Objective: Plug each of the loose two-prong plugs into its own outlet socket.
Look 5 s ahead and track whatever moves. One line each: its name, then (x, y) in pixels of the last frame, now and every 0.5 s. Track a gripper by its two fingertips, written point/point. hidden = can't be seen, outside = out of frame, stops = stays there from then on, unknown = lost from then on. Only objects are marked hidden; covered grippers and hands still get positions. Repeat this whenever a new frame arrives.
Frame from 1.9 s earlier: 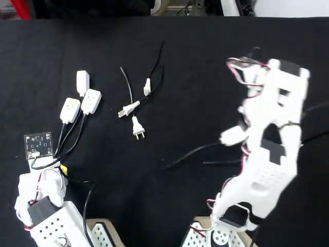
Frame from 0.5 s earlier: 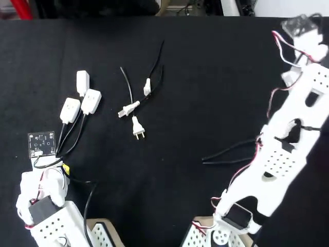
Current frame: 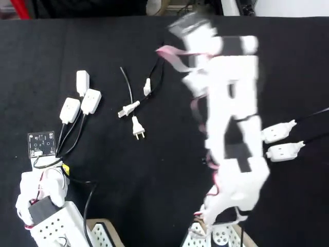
white two-prong plug with black cord: (130, 109) (130, 109) (130, 109) (130, 109) (129, 107) (126, 103) (146, 123) (166, 143) (182, 159) stops
white two-prong plug with black cord: (148, 86) hidden hidden hidden hidden hidden hidden hidden (138, 81) stops
right gripper: (194, 95)/(210, 93) (129, 105)/(144, 99) (125, 107)/(143, 102) (122, 108)/(141, 105) (124, 108)/(138, 104) (126, 105)/(135, 100) (144, 122)/(153, 117) (162, 139)/(170, 135) (176, 153)/(184, 149) stops

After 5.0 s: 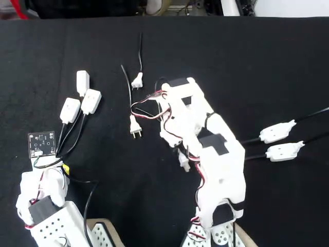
white two-prong plug with black cord: (184, 160) (184, 160) (185, 160) (183, 155) hidden (188, 109) stops
left gripper: (65, 164)/(59, 163) (65, 164)/(59, 163) (65, 164)/(59, 163) (65, 164)/(59, 163) (59, 165)/(53, 164) (72, 140)/(56, 140) (83, 96)/(63, 95) (93, 79)/(74, 78) (95, 76)/(76, 76) (94, 75)/(78, 75) (94, 73)/(81, 72)
right gripper: (176, 153)/(185, 149) (176, 153)/(186, 148) (177, 154)/(187, 149) (177, 149)/(186, 145) (184, 123)/(193, 120) (184, 111)/(194, 110) (182, 110)/(192, 109) stops

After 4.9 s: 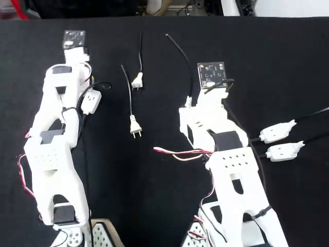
white two-prong plug with black cord: (188, 107) (188, 107) (191, 106) (193, 105) (193, 105) (192, 106) (186, 109) (142, 123) (124, 141) (125, 147) hidden
white outlet socket with black cord: hidden (96, 63) hidden hidden hidden (129, 172) (126, 165) (123, 164) (121, 166) (121, 168) (119, 168)
left gripper: (92, 77)/(79, 76) (104, 57)/(90, 56) (119, 108)/(107, 103) (130, 158)/(120, 149) (134, 181)/(126, 171) (134, 172)/(126, 163) (125, 163)/(117, 155) (135, 158)/(113, 149) (129, 153)/(103, 144) (122, 146)/(98, 139) (115, 134)/(88, 135)
right gripper: (183, 108)/(193, 107) (183, 108)/(193, 107) (186, 107)/(196, 106) (188, 106)/(198, 105) (188, 106)/(198, 105) (187, 107)/(197, 106) (181, 110)/(192, 109) (137, 127)/(147, 122) (119, 146)/(129, 140) (120, 152)/(131, 146) (119, 159)/(129, 153)

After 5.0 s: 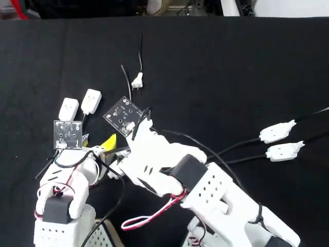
white outlet socket with black cord: (119, 168) (120, 166) (123, 166) (125, 171) (121, 171) (118, 174) (119, 176) (121, 176) (121, 176) (159, 159) (235, 131)
left gripper: (115, 134)/(88, 135) (83, 144)/(69, 145) (64, 150)/(58, 152) stops
right gripper: (119, 159)/(129, 153) (121, 158)/(135, 151) (123, 154)/(141, 150) (126, 156)/(143, 154) (129, 164)/(142, 158) (127, 169)/(138, 162) (129, 174)/(137, 166) (131, 174)/(139, 166) (131, 173)/(139, 165) (168, 156)/(175, 148) (246, 131)/(252, 123)

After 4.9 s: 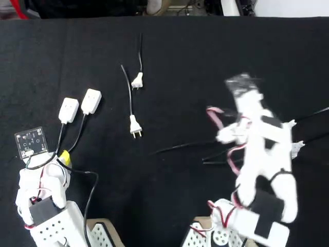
white two-prong plug with black cord: (135, 126) (135, 126) (135, 126) (135, 126) (134, 126) (131, 127) (127, 129) (127, 130) (130, 131) (147, 135) (174, 137)
white outlet socket with black cord: (229, 133) (259, 122) (277, 115) stops
right gripper: (240, 133)/(246, 125) (269, 122)/(277, 114) (260, 109)/(271, 102) (185, 105)/(200, 98) (130, 118)/(144, 109) (124, 121)/(139, 113) (118, 125)/(134, 117) (118, 127)/(133, 120) (122, 128)/(133, 122) (141, 132)/(149, 126) (167, 134)/(176, 128)

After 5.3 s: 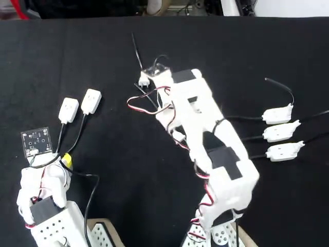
white two-prong plug with black cord: (177, 135) (178, 138) (178, 140) (178, 140) (175, 136) (172, 136) (170, 135) (168, 135) (157, 129) (135, 115) (122, 105)
left gripper: (68, 153)/(62, 154) (68, 154)/(62, 154) (68, 154)/(62, 154) (68, 154)/(62, 154) (68, 154)/(62, 154) (69, 154)/(62, 154) (70, 154)/(63, 154) (70, 154)/(64, 154) (81, 151)/(70, 150) (105, 142)/(84, 141) (122, 137)/(95, 135)
right gripper: (170, 133)/(179, 127) (171, 137)/(180, 130) (173, 140)/(182, 134) (173, 141)/(182, 135) (170, 138)/(179, 132) (167, 138)/(177, 132) (165, 138)/(175, 132) (164, 138)/(173, 132) (153, 133)/(163, 127) (130, 119)/(141, 114) (117, 110)/(129, 106)

